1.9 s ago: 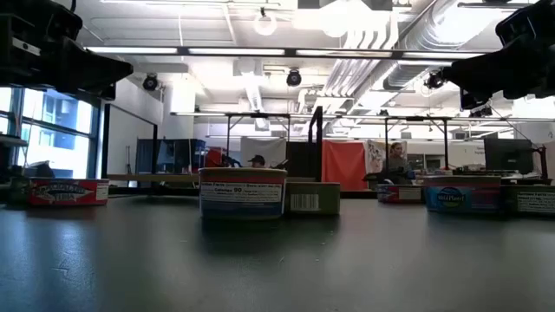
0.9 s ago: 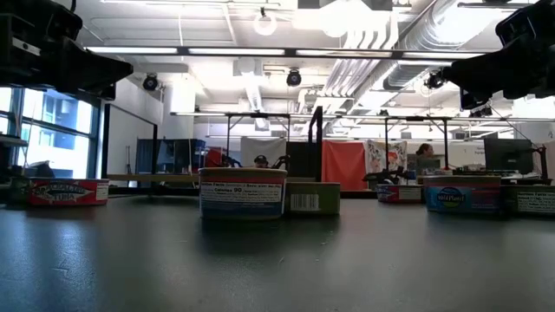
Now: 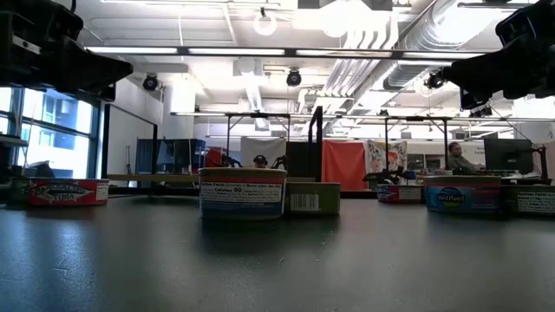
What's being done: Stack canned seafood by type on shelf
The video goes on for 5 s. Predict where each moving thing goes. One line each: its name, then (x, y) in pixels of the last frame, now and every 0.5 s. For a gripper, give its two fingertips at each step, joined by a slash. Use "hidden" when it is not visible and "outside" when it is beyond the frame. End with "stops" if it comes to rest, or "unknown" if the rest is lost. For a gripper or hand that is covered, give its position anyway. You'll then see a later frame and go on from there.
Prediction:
blue and pink Wild Planet can: (462, 195) (462, 195) (462, 195) (462, 195) (462, 195) (462, 195) (407, 194) (352, 193) (352, 193) (347, 193) (335, 193)
left gripper: (133, 69)/(133, 67) (133, 66)/(132, 62) (133, 56)/(132, 52) (134, 47)/(133, 42) (135, 38)/(134, 34) (135, 37)/(134, 33) (140, 44)/(139, 39) (145, 51)/(144, 46) (168, 59)/(167, 55) (184, 66)/(184, 61) (193, 75)/(192, 71)
right gripper: (442, 75)/(443, 71) (442, 75)/(443, 71) (463, 72)/(460, 67) (458, 101)/(454, 97) (446, 138)/(442, 134) (474, 171)/(472, 168) (419, 153)/(416, 150) (363, 134)/(361, 132) (362, 162)/(354, 153) (355, 181)/(347, 170) (340, 183)/(336, 176)

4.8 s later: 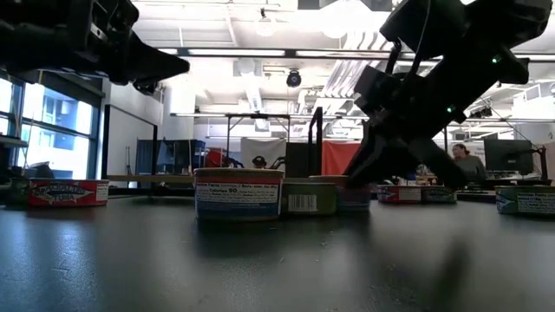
blue and pink Wild Planet can: (340, 193) (329, 193) (307, 193) (285, 193) (272, 192) (275, 190) (277, 185) (280, 175) (280, 173) (281, 171) (285, 168)
left gripper: (189, 68)/(188, 63) (198, 85)/(198, 82) (183, 126)/(223, 113) (168, 168)/(248, 143) (165, 188)/(266, 163) (182, 177)/(273, 166) (217, 166)/(280, 166) (282, 158)/(286, 155) (282, 157)/(286, 153) (284, 154)/(287, 151) (287, 150)/(290, 146)
right gripper: (346, 185)/(342, 176) (331, 181)/(328, 176) (311, 162)/(308, 157) (291, 143)/(288, 139) (283, 135)/(281, 130) (294, 143)/(291, 138) (302, 156)/(299, 147) (302, 174)/(296, 157) (296, 171)/(291, 151) (292, 168)/(288, 144) (293, 176)/(290, 145)

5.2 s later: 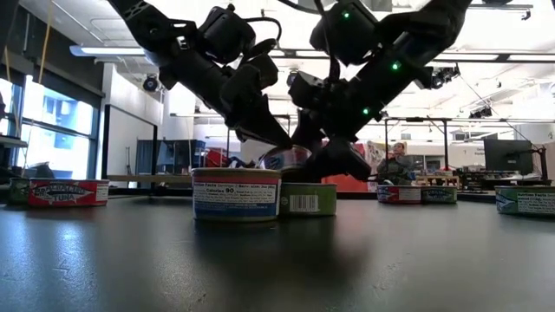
blue and pink Wild Planet can: (286, 166) (287, 166) (286, 159) (287, 154) (286, 146) (277, 137) (265, 136) (270, 136) (275, 155) (278, 159) (282, 163)
left gripper: (289, 148)/(291, 145) (273, 125)/(277, 121) (272, 117)/(283, 107) (273, 120)/(286, 106) (272, 135)/(281, 120) (260, 140)/(269, 122) (253, 132)/(261, 119) (259, 135)/(267, 124) (261, 160)/(268, 144) (261, 164)/(268, 149) (268, 158)/(274, 150)
right gripper: (293, 179)/(290, 146) (281, 176)/(304, 149) (282, 162)/(299, 145) (283, 154)/(297, 141) (280, 144)/(294, 133) (275, 130)/(287, 121) (288, 117)/(291, 108) (333, 81)/(319, 76) (337, 86)/(322, 84) stops

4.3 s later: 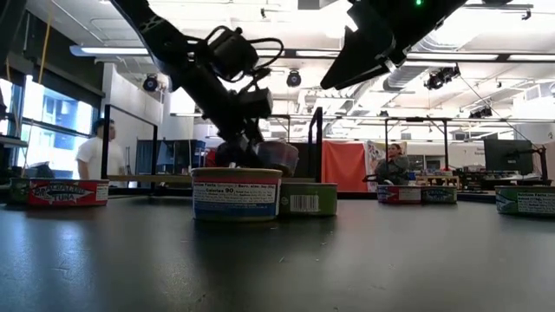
blue and pink Wild Planet can: (277, 158) (281, 162) (285, 166) (286, 167) (286, 167) (287, 167) (289, 168) stops
left gripper: (258, 166)/(266, 148) (265, 160)/(272, 149) (273, 155)/(277, 150) (278, 146)/(282, 143) (280, 149)/(284, 146) (282, 158)/(286, 155) (285, 160)/(289, 158) (288, 146)/(291, 145) (284, 159)/(289, 158) (284, 133)/(288, 130) (265, 79)/(266, 75)
right gripper: (337, 88)/(322, 86) (337, 89)/(320, 87) (336, 91)/(319, 88) (336, 91)/(318, 88) (336, 91)/(318, 88) (336, 92)/(319, 89) (337, 93)/(321, 91) (328, 99)/(321, 91) (339, 94)/(322, 92) (340, 110)/(323, 108) (336, 92)/(336, 70)

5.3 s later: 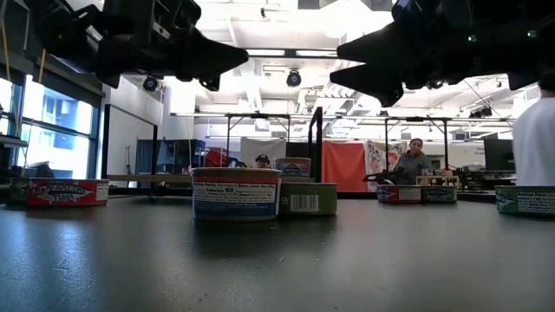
green can with barcode: (306, 199) (306, 199) (304, 199) hidden hidden hidden (228, 168) (229, 162) (231, 164) (243, 168) (245, 169)
blue can with nutrition label: (237, 195) (237, 195) (237, 195) (234, 194) (233, 194) (233, 194) (233, 194) (233, 194) (220, 194) stops
left gripper: (247, 59)/(248, 55) (246, 87)/(247, 83) (240, 131)/(243, 127) (214, 154)/(220, 150) (215, 171)/(226, 163) (210, 187)/(232, 172) (219, 164)/(228, 158) (223, 148)/(227, 143) (226, 143)/(230, 139) (242, 121)/(245, 117) (244, 155)/(250, 149)
right gripper: (330, 77)/(336, 52) (348, 133)/(347, 121) (345, 197)/(340, 192) (281, 170)/(277, 166) (283, 176)/(279, 173) (289, 181)/(285, 177) (279, 172)/(274, 169) (252, 158)/(255, 143) (252, 182)/(259, 161) (257, 190)/(260, 174) (258, 191)/(260, 177)

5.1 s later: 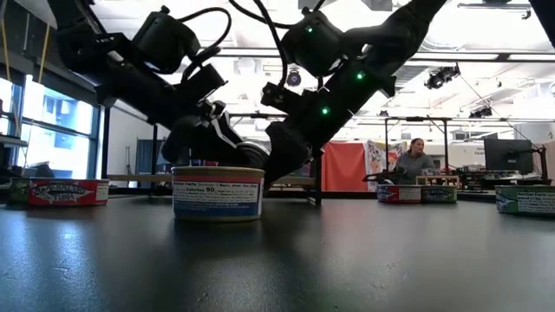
green can with barcode: (245, 169) (239, 141) (225, 74) (228, 92) (252, 140) (267, 168) (261, 163) (253, 149) (252, 138) (251, 123) (249, 96)
left gripper: (244, 165)/(251, 158) (234, 130)/(237, 125) (214, 63)/(217, 63) (220, 80)/(224, 79) (241, 121)/(246, 118) (248, 148)/(256, 143) (255, 144)/(267, 142) (258, 131)/(270, 131) (256, 121)/(262, 120) (252, 108)/(256, 107) (247, 81)/(251, 81)
right gripper: (258, 191)/(260, 177) (268, 194)/(264, 188) (227, 116)/(228, 112) (224, 119)/(235, 110) (262, 165)/(268, 155) (281, 191)/(287, 180) (273, 189)/(279, 178) (263, 171)/(270, 162) (260, 151)/(268, 144) (258, 130)/(267, 125) (258, 109)/(265, 102)

